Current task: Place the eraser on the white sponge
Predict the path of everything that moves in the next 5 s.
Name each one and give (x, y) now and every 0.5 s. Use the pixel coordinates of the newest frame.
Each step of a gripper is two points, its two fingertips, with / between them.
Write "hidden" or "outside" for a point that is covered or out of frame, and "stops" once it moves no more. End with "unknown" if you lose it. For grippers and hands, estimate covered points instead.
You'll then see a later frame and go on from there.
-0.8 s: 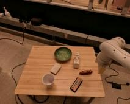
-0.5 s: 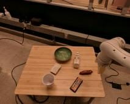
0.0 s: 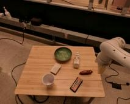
robot's right gripper: (100, 73)/(97, 61) (100, 73)/(97, 61) (100, 73)/(97, 61) (100, 73)/(97, 61) (99, 74)/(95, 62) (92, 76)/(85, 65) (92, 80)/(83, 70) (88, 83)/(79, 74) (88, 83)/(77, 76) (85, 81)/(75, 76) (82, 83)/(72, 76)

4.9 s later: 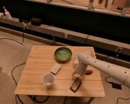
black eraser with orange label: (76, 85) (76, 85) (76, 85) (77, 84) (77, 83) (74, 75) (71, 66) (67, 61) (61, 60) (57, 61) (53, 65)
robot's right gripper: (82, 82)/(73, 76) (83, 84)/(73, 77) (84, 86)/(74, 79) (83, 86)/(75, 81) (81, 81)/(79, 80) (85, 73)/(84, 71) (79, 63)/(78, 62) (70, 59)/(69, 58) (67, 58)/(63, 56) (61, 59)/(57, 57) (58, 63)/(54, 61)

